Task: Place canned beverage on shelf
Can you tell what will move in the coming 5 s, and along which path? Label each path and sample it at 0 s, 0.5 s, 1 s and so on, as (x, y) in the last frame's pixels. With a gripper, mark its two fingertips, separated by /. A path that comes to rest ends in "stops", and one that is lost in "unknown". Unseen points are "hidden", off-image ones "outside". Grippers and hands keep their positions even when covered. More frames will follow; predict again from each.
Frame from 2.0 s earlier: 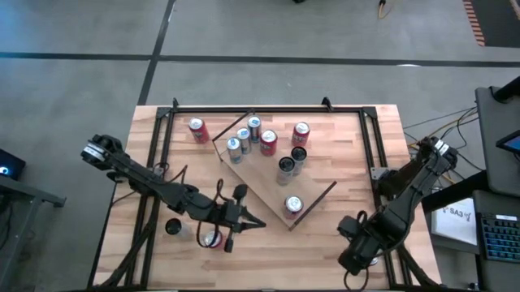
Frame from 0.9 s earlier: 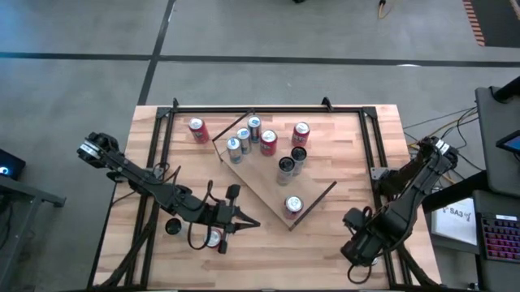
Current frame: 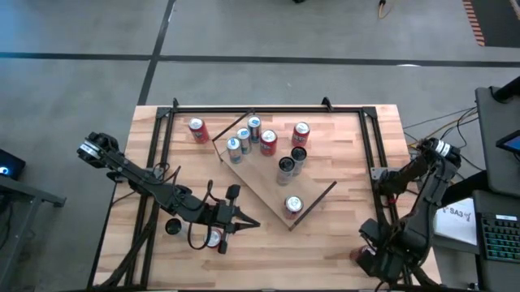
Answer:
red soda can: (363, 257) (363, 257) (363, 257) (363, 257) (360, 255) (350, 250) (340, 245) (320, 248) (295, 232) (273, 204) (259, 193)
robot's left gripper: (260, 225)/(260, 225) (260, 225)/(260, 225) (260, 225)/(260, 225) (260, 225)/(260, 225) (260, 225)/(260, 225) (259, 225)/(259, 225) (252, 217)/(252, 217) (248, 213)/(248, 213) (247, 216)/(247, 216) (225, 203)/(225, 203) (210, 188)/(210, 188)
robot's right gripper: (372, 259)/(386, 246) (367, 259)/(381, 245) (364, 256)/(380, 244) (361, 261)/(378, 251) (357, 263)/(374, 253) (357, 255)/(372, 246) (342, 247)/(355, 235) (326, 264)/(332, 245) (297, 243)/(301, 223) (276, 210)/(282, 192) (260, 197)/(266, 181)

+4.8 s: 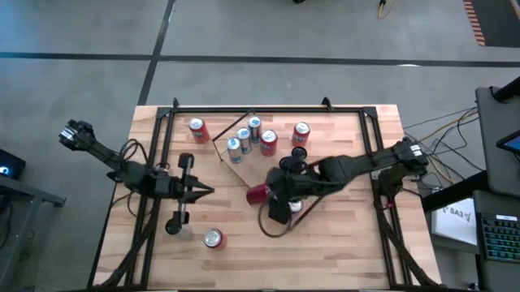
red soda can: (263, 193) (253, 194) (260, 186) (261, 179) (262, 174) stops
robot's left gripper: (214, 191)/(214, 191) (210, 187)/(210, 187) (210, 188)/(210, 188) (211, 185)/(211, 185) (212, 180)/(212, 180) stops
robot's right gripper: (265, 201)/(271, 184) (253, 200)/(258, 183) (259, 191)/(262, 175) (260, 178)/(264, 162) stops

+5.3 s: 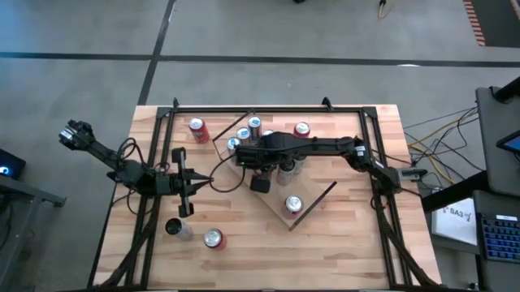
robot's left gripper: (213, 180)/(213, 180) (213, 180)/(213, 180) (214, 181)/(214, 181) (232, 194)/(232, 194) (257, 205)/(257, 205) (259, 195)/(259, 195) (259, 188)/(259, 188) (254, 180)/(254, 180) (251, 175)/(251, 175) (252, 175)/(252, 175) (256, 172)/(256, 172)
robot's right gripper: (258, 177)/(262, 159) (255, 174)/(260, 156) (256, 169)/(261, 150) (265, 188)/(265, 167) (280, 190)/(280, 169) (278, 187)/(278, 167) (269, 163)/(269, 161) (262, 163)/(262, 163) (265, 166)/(265, 166) stops

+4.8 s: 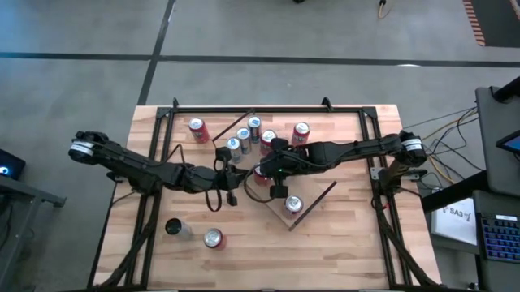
robot's left gripper: (253, 171)/(253, 171) (256, 172)/(256, 172) (258, 171)/(258, 171) (259, 169)/(259, 169) (258, 168)/(258, 168) (258, 170)/(258, 171) (258, 171)/(258, 171) (257, 168)/(257, 168) (247, 163)/(247, 163) (230, 151)/(230, 151) (228, 151)/(228, 151)
robot's right gripper: (264, 170)/(264, 170) (265, 170)/(265, 170) (264, 175)/(264, 175) (266, 176)/(266, 176) (266, 175)/(266, 175) (266, 170)/(266, 170) (266, 170)/(266, 170) (265, 168)/(265, 168) (258, 155)/(258, 155) (254, 146)/(254, 146) (252, 162)/(253, 162)

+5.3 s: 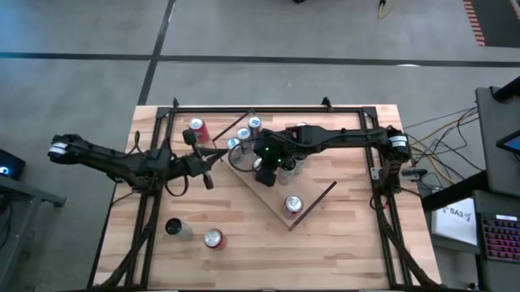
robot's right gripper: (260, 165)/(260, 165) (261, 161)/(261, 161) (259, 156)/(259, 156) (252, 154)/(252, 154) (257, 158)/(257, 158) (263, 156)/(263, 156) (262, 154)/(262, 154) (265, 154)/(265, 154) (265, 155)/(266, 155) (267, 154)/(267, 154) (266, 151)/(267, 151)

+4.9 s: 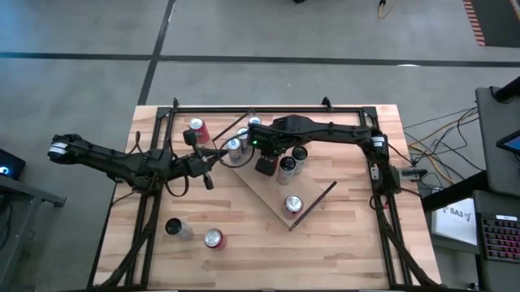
robot's right gripper: (267, 152)/(267, 152) (268, 152)/(268, 152) (269, 153)/(269, 153) (269, 153)/(269, 153) (270, 153)/(270, 153) (267, 155)/(267, 155) (260, 161)/(260, 161) (261, 162)/(261, 162) (266, 158)/(266, 158) (267, 155)/(267, 155) (269, 154)/(269, 154)

